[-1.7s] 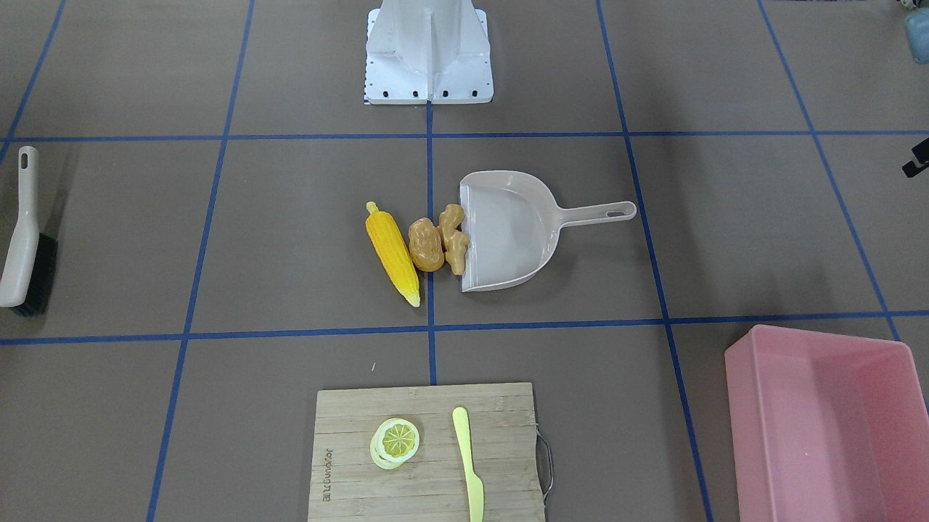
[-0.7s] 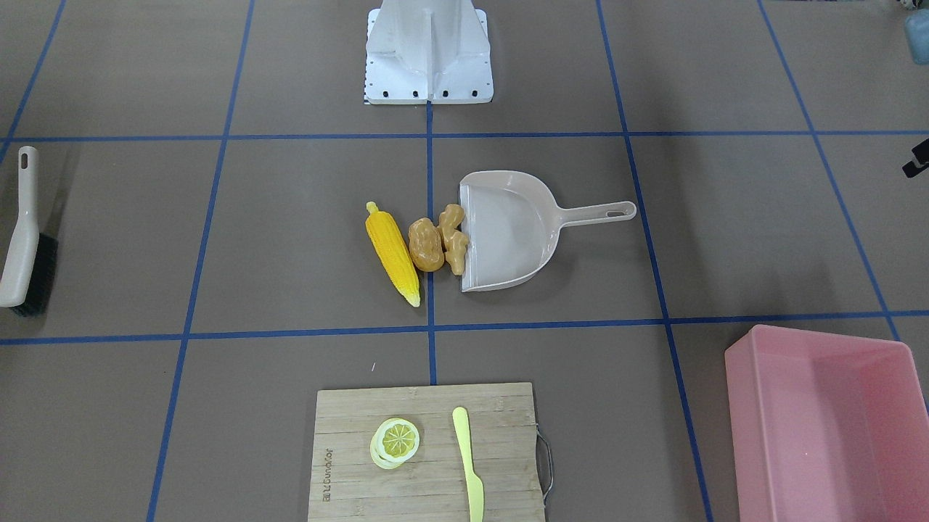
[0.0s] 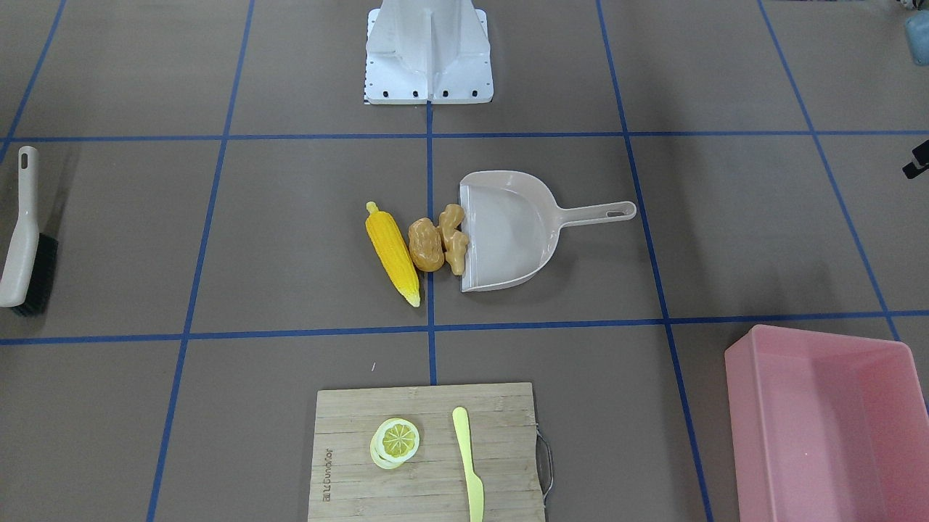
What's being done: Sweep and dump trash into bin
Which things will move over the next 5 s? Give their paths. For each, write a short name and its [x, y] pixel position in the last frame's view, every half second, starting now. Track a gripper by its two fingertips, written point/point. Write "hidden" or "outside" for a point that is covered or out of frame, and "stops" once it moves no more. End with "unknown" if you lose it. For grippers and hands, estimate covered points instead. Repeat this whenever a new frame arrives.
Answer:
robot's left gripper: outside/[909, 174] outside/[911, 180] outside/[904, 183] [891, 209]/[839, 188] [787, 205]/[741, 172] [689, 204]/[662, 159] [654, 213]/[636, 166] [610, 222]/[597, 176] [602, 227]/[589, 183] [605, 237]/[592, 193] [607, 243]/[594, 199]
robot's right gripper: outside outside outside outside outside outside outside [19, 181]/outside [52, 192]/outside [67, 187]/[14, 198] [64, 178]/[13, 188]

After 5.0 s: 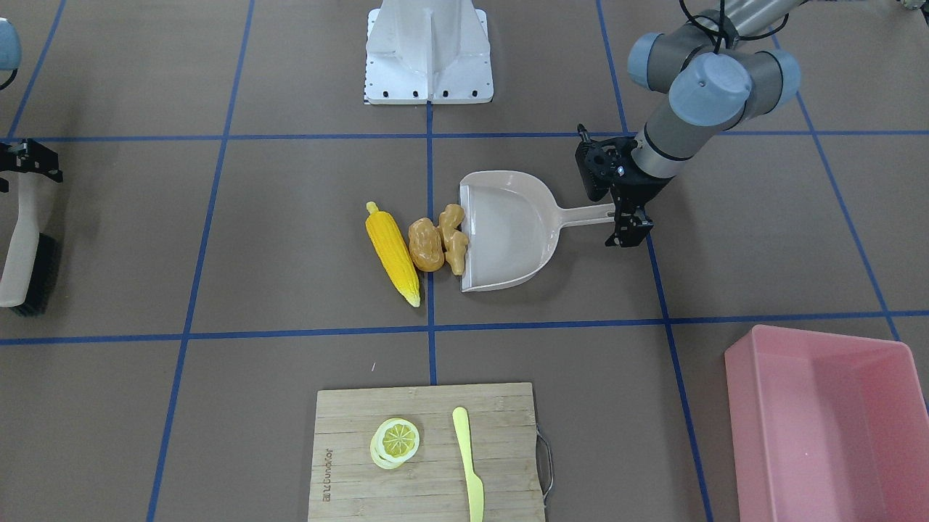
white brush with black bristles: [26, 244] [28, 244] [40, 248] [79, 263] [118, 279] [179, 287] [257, 280] [310, 253] [350, 251] [390, 252] [429, 253]
yellow corn cob: [393, 254] [393, 254] [393, 254] [393, 254] [393, 254] [393, 254] [393, 254] [393, 254] [412, 257] [434, 260] [455, 263]
brown potato: [425, 245] [425, 245] [425, 245] [425, 245] [425, 245] [425, 245] [425, 245] [425, 245] [444, 246] [466, 248] [487, 249]
tan ginger root: [454, 239] [454, 239] [454, 239] [454, 239] [454, 239] [454, 239] [454, 239] [454, 239] [464, 233] [475, 227] [485, 220]
robot's right gripper: [64, 179]/[13, 188] [58, 183]/[24, 189] [51, 188]/[36, 191] [54, 191]/[38, 195] [96, 213]/[78, 217] [183, 224]/[166, 228] [262, 216]/[246, 219] [317, 188]/[301, 189] [338, 175]/[324, 177] [378, 193]/[364, 194] [426, 200]/[413, 201]

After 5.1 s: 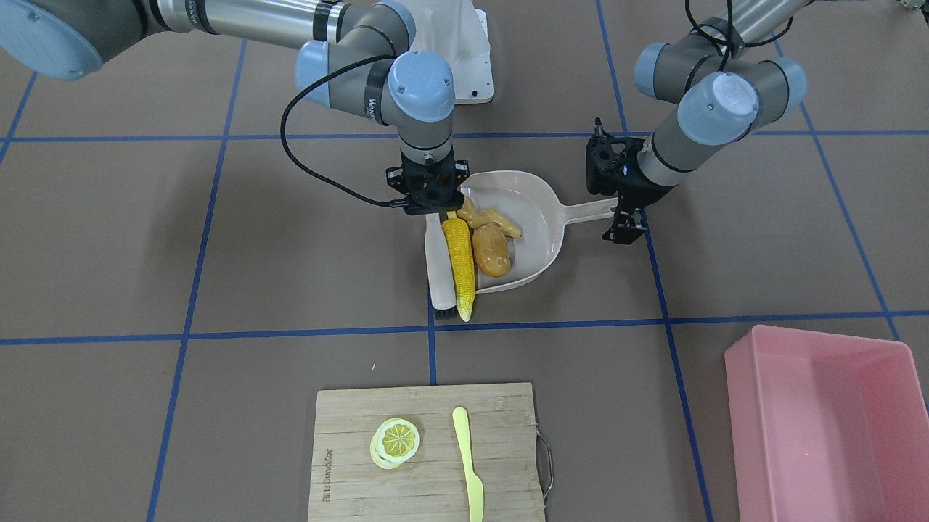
white brush with black bristles: [438, 254] [468, 242] [498, 230] [496, 226] [482, 226] [468, 226] [422, 217] [358, 213] [235, 235] [154, 240] [88, 238]
white dustpan: [524, 228] [532, 225] [541, 223] [543, 221] [543, 221] [543, 220] [541, 221] [548, 228] [592, 263] [663, 294] [744, 324]
yellow corn cob: [460, 264] [490, 251] [519, 237] [525, 233] [522, 233] [519, 232] [519, 233] [529, 242] [581, 281] [652, 313] [728, 344]
brown potato: [492, 249] [520, 246] [548, 242] [556, 240] [555, 240] [555, 239] [556, 241] [567, 247] [619, 277] [694, 302] [776, 325]
tan ginger root: [488, 219] [511, 211] [534, 202] [540, 199] [539, 198] [539, 197] [536, 198] [541, 204] [579, 236] [642, 267] [712, 297]
robot's left gripper: [605, 237]/[604, 195] [601, 225]/[601, 207] [601, 216]/[600, 212] [601, 215]/[601, 214] [601, 215]/[601, 214] [601, 213]/[601, 212] [596, 211]/[596, 210] [610, 216]/[610, 215] [655, 233]/[655, 232] [710, 247]/[710, 246] [799, 267]/[798, 266]
robot's right gripper: [438, 198]/[424, 200] [477, 179]/[463, 181] [503, 165]/[490, 168] [507, 160]/[494, 164] [490, 163]/[477, 165] [474, 166]/[460, 168] [446, 156]/[433, 158] [367, 146]/[352, 149] [252, 163]/[236, 166] [140, 173]/[123, 173] [85, 169]/[67, 170]

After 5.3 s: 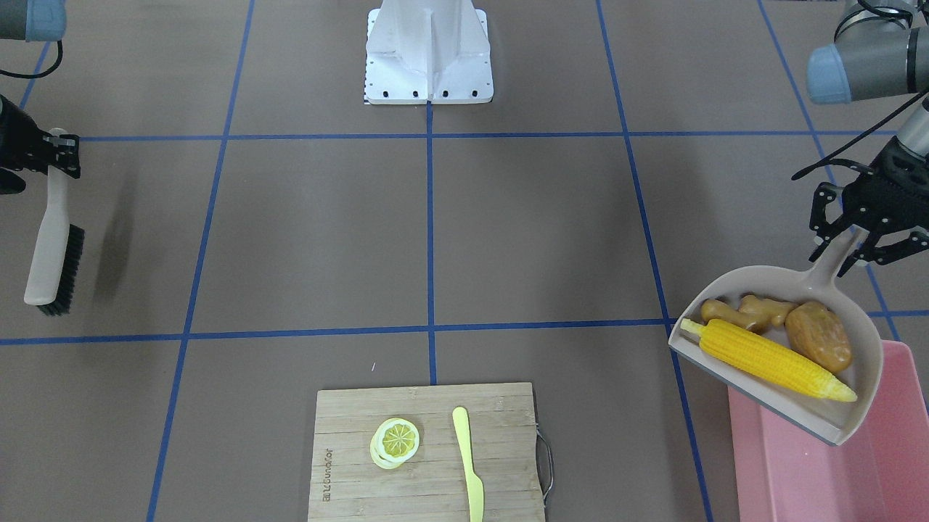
white brush with black bristles: [54, 238] [76, 249] [99, 260] [120, 265] [137, 238] [145, 237] [152, 236] stops
white dustpan: [785, 339] [813, 340] [842, 340] [865, 340] [867, 338] [871, 348] [874, 354] [876, 350] [796, 311] [670, 259] [549, 215]
yellow corn cob: [768, 360] [801, 366] [834, 373] [857, 385] [827, 427] [801, 451] [782, 467] [776, 464] stops
brown potato: [819, 336] [848, 335] [877, 334] [896, 339] [860, 372] [840, 425] [824, 461] [816, 459] stops
tan ginger root: [749, 313] [777, 318] [805, 322] [826, 328] [807, 339] [804, 374] [800, 400] [798, 405] stops
robot's left gripper: [823, 269]/[822, 268] [841, 261]/[839, 260] [879, 257]/[878, 257] [895, 260]/[893, 259] [907, 260]/[906, 260] [915, 274]/[913, 274] [926, 281]/[924, 280] outside [891, 242]/[889, 241] [704, 205]/[704, 203] [596, 194]/[596, 193]
robot's right gripper: [81, 174]/[64, 175] [103, 203]/[86, 205] [131, 215]/[115, 216] [149, 201]/[134, 202] [156, 181]/[141, 182] [156, 177]/[141, 177] [170, 176]/[126, 178] [175, 175]/[123, 180] [88, 204]/[29, 206] outside outside

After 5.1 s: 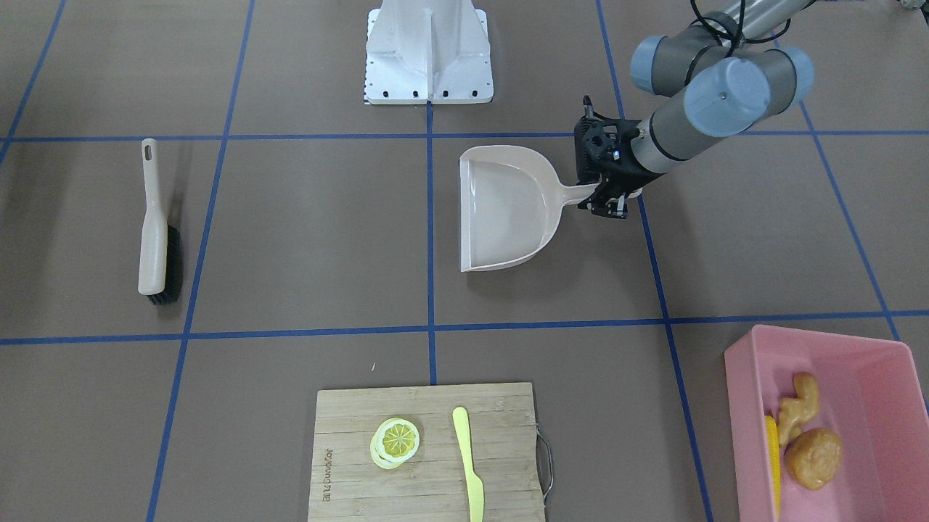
white dustpan: [521, 204] [513, 211] [505, 218] [497, 225] stops
robot's left gripper: [581, 197]/[581, 196] [556, 202]/[556, 201] [554, 213]/[554, 212] [550, 230]/[549, 206] [574, 259]/[567, 210] [789, 302]/[738, 260] [921, 240]/[864, 221] outside outside stops

